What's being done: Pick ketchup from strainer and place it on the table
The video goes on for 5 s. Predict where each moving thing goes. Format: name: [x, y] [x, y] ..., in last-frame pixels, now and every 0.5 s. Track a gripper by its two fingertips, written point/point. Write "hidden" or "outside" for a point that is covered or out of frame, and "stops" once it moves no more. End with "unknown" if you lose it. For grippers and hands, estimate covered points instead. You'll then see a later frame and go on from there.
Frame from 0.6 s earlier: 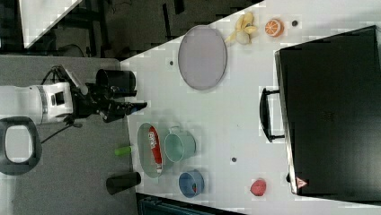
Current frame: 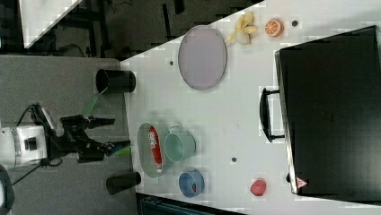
red plush ketchup bottle: [155, 148] [155, 148] [155, 148] [155, 148] [155, 149] [155, 151] [155, 153] [128, 150] [119, 141] [154, 122] [190, 106]
black robot gripper: [115, 121]/[130, 143] [113, 138]/[124, 148] [113, 152]/[118, 152] [132, 142]/[137, 141] [151, 141]/[156, 140] [153, 143]/[158, 143] [155, 145]/[159, 145] [131, 143]/[135, 143] [125, 135]/[129, 135] [160, 116]/[165, 117] [196, 99]/[201, 101]

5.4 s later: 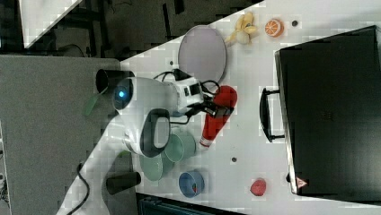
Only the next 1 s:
red plush ketchup bottle: [218, 113] [222, 119] [225, 125]
black robot gripper: [225, 110]/[231, 112] [224, 116]/[230, 119] [223, 123]/[228, 125]

